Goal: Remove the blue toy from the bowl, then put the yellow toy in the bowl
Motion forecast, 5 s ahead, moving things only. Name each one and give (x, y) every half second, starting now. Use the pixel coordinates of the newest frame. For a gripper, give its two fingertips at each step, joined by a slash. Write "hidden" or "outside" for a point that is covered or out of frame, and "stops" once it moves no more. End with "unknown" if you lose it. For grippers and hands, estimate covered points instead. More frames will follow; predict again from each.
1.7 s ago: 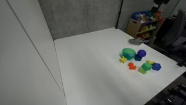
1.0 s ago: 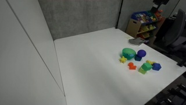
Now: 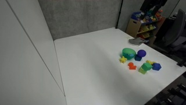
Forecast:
gripper: (153, 16)/(142, 19) (147, 24)/(137, 26) (143, 32)/(133, 34) (141, 39)/(131, 40) (140, 41)/(131, 42) (141, 40)/(131, 41) (139, 44)/(130, 45) (136, 49)/(127, 50) (135, 52)/(127, 53) (135, 53)/(127, 54) (135, 53)/(127, 54)

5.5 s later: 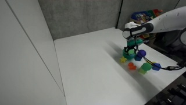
light blue toy: (132, 56) (131, 55) (130, 54) (127, 52) (121, 50) (116, 47) (113, 52) (116, 57) (120, 64) stops
gripper: (135, 54)/(128, 55) (134, 55)/(131, 55) (132, 53)/(131, 53) (130, 49)/(129, 49) (126, 43)/(125, 43) (117, 44)/(116, 44) (114, 49)/(113, 49) (117, 53)/(115, 53) (125, 51)/(119, 53) (131, 48)/(123, 50) (131, 52)/(123, 53)

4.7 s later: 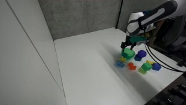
yellow spiky toy: (123, 60) (123, 60) (123, 60) (123, 60) (123, 60) (122, 59) (121, 57) (120, 55) (121, 54) (124, 54) (127, 54)
gripper: (131, 50)/(123, 51) (131, 53)/(123, 54) (129, 56)/(121, 56) (129, 58)/(120, 57) (128, 59)/(120, 58) (126, 59)/(119, 58) (124, 59)/(120, 58) (122, 57)/(118, 56) (122, 50)/(119, 49) (128, 46)/(125, 45) (132, 46)/(125, 44)

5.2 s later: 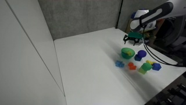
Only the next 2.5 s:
gripper: (133, 45)/(125, 44) (137, 42)/(129, 42) (143, 40)/(134, 42) (151, 37)/(142, 39) (165, 30)/(155, 33) (172, 27)/(161, 29)

